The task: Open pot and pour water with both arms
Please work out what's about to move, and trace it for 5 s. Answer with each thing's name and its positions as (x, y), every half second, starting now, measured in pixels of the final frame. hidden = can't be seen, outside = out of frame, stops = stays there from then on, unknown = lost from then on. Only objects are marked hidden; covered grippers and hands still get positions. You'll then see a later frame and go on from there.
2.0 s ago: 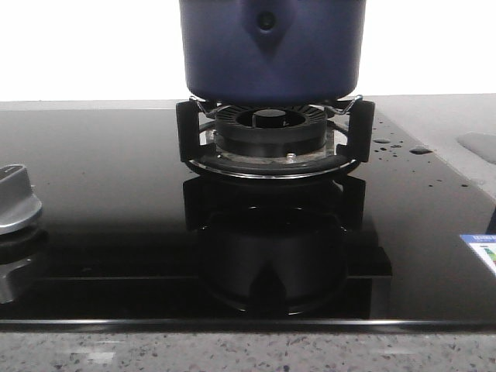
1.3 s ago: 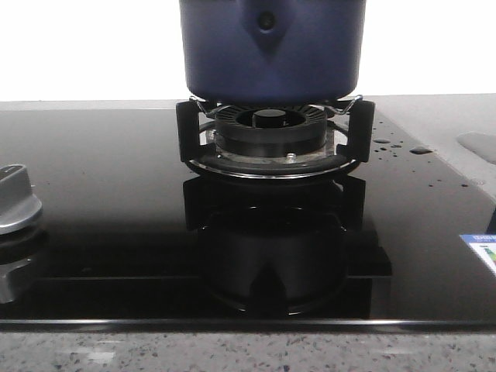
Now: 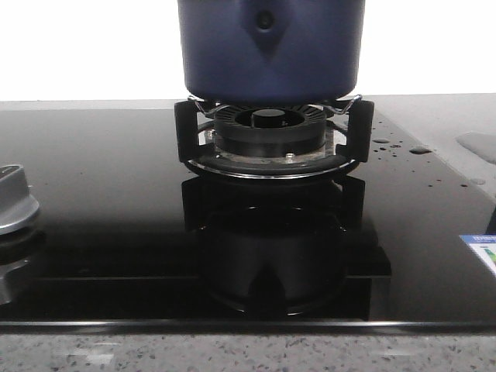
dark blue pot: (272, 50) (272, 50) (272, 50) (272, 50) (274, 49) (282, 48) stops

